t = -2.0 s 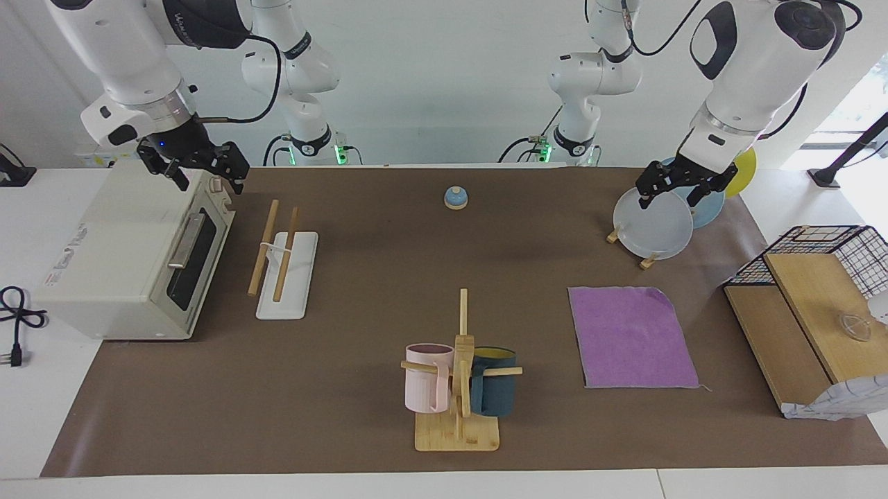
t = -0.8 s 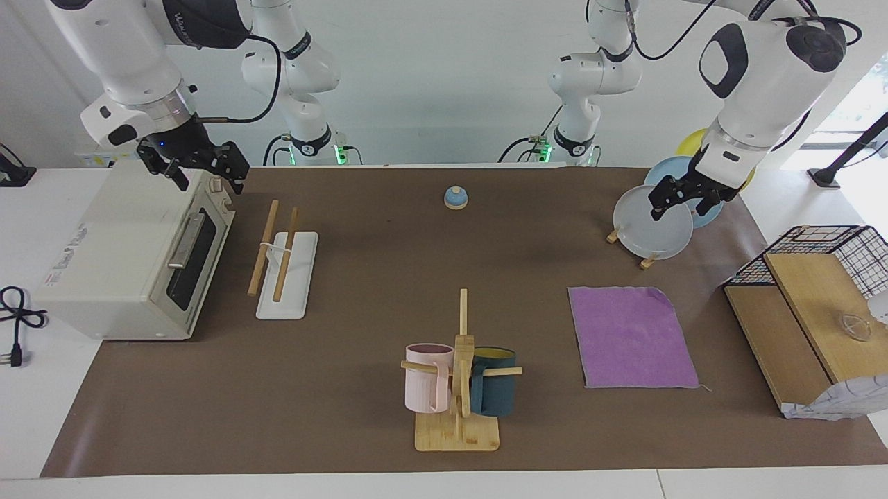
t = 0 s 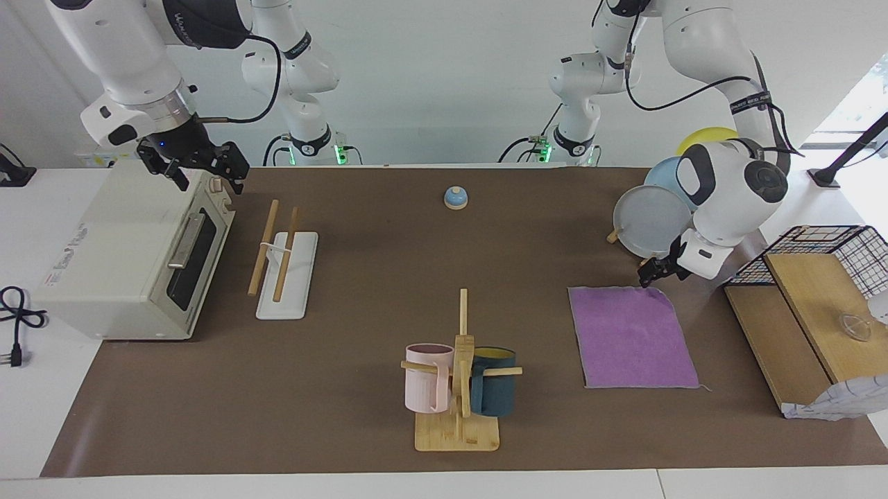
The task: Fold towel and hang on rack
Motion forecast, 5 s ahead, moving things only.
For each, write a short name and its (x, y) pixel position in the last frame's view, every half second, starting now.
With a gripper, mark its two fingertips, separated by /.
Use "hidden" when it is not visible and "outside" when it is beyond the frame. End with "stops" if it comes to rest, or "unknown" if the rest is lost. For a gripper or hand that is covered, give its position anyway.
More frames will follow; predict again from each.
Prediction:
purple and grey towel: (633, 337) (633, 337) (633, 337) (633, 337) (633, 337) (633, 336) (610, 330) (590, 327) stops
robot's left gripper: (649, 287)/(683, 279) (655, 305)/(683, 294) (662, 305)/(679, 297) (669, 301)/(670, 300) (668, 301)/(669, 301) (659, 301)/(660, 300) (583, 292)/(584, 292) (565, 287)/(582, 287) (595, 289)/(629, 288) (589, 303)/(621, 303) (590, 306)/(615, 306)

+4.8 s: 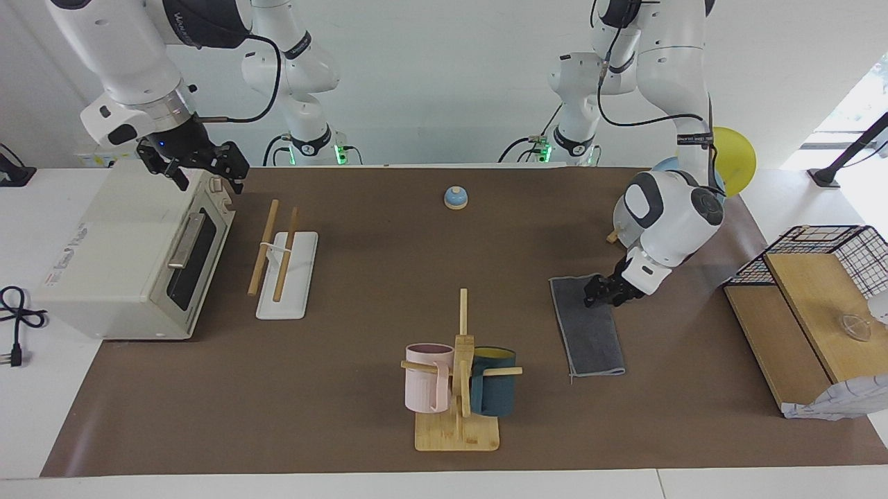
purple and grey towel: (588, 327) (588, 327) (587, 327) (593, 322) (566, 266) (528, 244) (490, 224) (468, 218) stops
robot's left gripper: (589, 305)/(617, 305) (593, 307)/(607, 307) (600, 308)/(601, 308) (602, 299)/(602, 299) (579, 258)/(579, 258) (526, 217)/(526, 217) (491, 208)/(490, 207) (481, 204)/(481, 204) stops
robot's right gripper: (187, 186)/(237, 189) (187, 186)/(237, 189) (187, 186)/(237, 189) (190, 188)/(240, 189) (215, 191)/(260, 189) (270, 181)/(302, 188) (353, 174)/(365, 194) (419, 173)/(427, 195) (453, 184)/(458, 208) (458, 191)/(462, 216) (463, 206)/(465, 221)

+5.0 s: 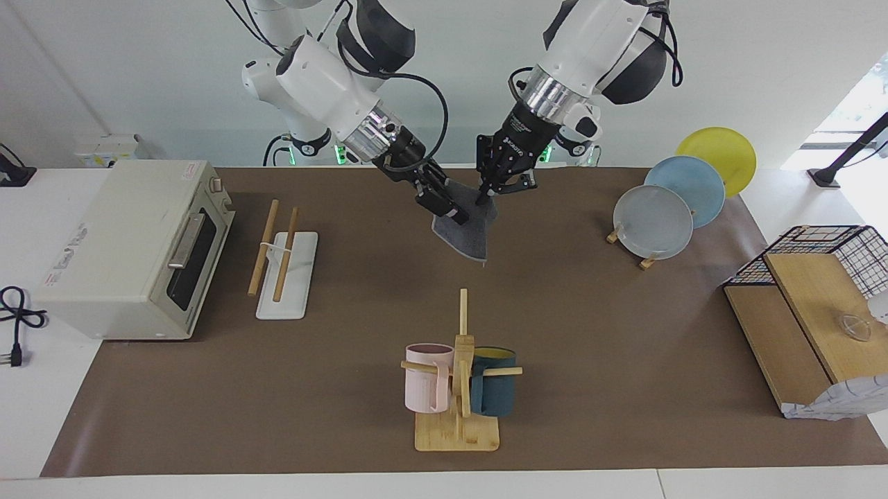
purple and grey towel: (465, 218) (462, 219) (446, 228) (393, 233) (340, 238) (311, 236) (277, 236) (269, 236) (267, 236) (267, 237) (280, 241)
robot's left gripper: (480, 203)/(479, 202) (477, 201)/(476, 201) (481, 206)/(460, 182) (491, 214)/(467, 180) (546, 234)/(530, 203) (619, 242)/(616, 215) (645, 238)/(657, 217) (655, 215)/(690, 203) (649, 197)/(693, 194) (649, 204)/(694, 202) (649, 203)/(695, 201)
robot's right gripper: (464, 207)/(465, 221) (464, 215)/(465, 216) (459, 212)/(460, 213) (399, 213)/(400, 213) (325, 218)/(326, 218) (308, 220)/(309, 220) (257, 225)/(258, 225) (241, 227)/(242, 226) (236, 227)/(237, 227) (232, 228)/(237, 227) (212, 227)/(249, 221)

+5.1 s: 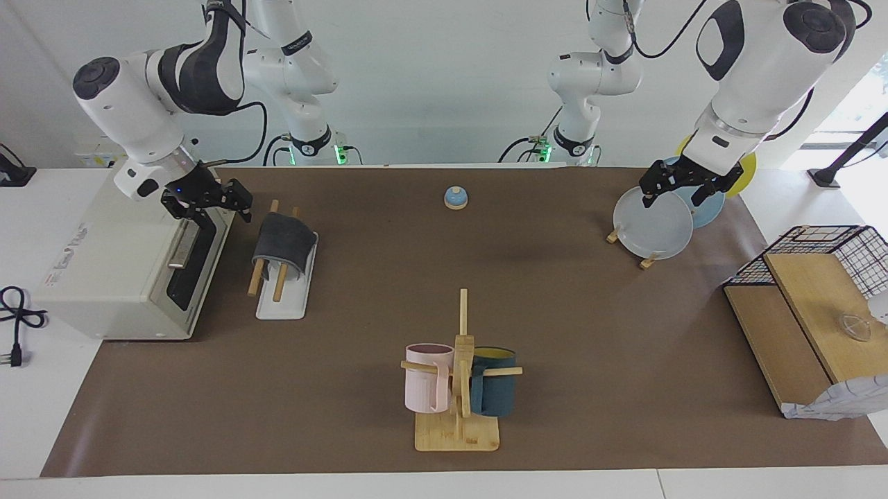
robot's right gripper: (207, 226)/(248, 220) (191, 217)/(240, 210) (191, 217)/(242, 209) (185, 213)/(236, 206) (193, 209)/(244, 203) (187, 207)/(238, 203) (184, 205)/(235, 202) (174, 195)/(226, 193) stops

